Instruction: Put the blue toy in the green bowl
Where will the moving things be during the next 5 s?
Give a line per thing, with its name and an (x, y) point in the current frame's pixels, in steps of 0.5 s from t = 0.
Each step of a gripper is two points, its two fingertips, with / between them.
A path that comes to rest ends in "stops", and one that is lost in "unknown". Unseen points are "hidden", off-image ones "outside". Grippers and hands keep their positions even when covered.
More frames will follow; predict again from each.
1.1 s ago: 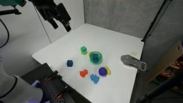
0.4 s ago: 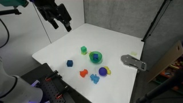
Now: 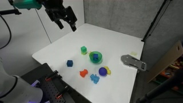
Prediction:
gripper: (74, 32)/(63, 29) (83, 40)/(72, 36) (84, 49)/(76, 44) (87, 60)/(80, 53) (88, 65)/(82, 58) (91, 68)/(86, 61) (92, 75)/(88, 67) (95, 77)/(92, 70) (97, 80)/(94, 72) (97, 81)/(95, 73) (96, 81)/(94, 74)

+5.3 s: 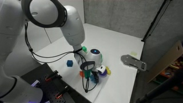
light blue toy: (95, 79) (96, 73) (96, 64) (96, 55) (96, 53) (97, 55) stops
gripper: (96, 82)/(94, 75) (97, 79)/(96, 75) (98, 68)/(97, 66) (98, 57)/(97, 56) (97, 54)/(97, 54) (99, 56)/(97, 54) (102, 53)/(98, 49) (103, 49)/(98, 44) (98, 45)/(92, 40) (89, 39)/(81, 34) (79, 29)/(69, 23)

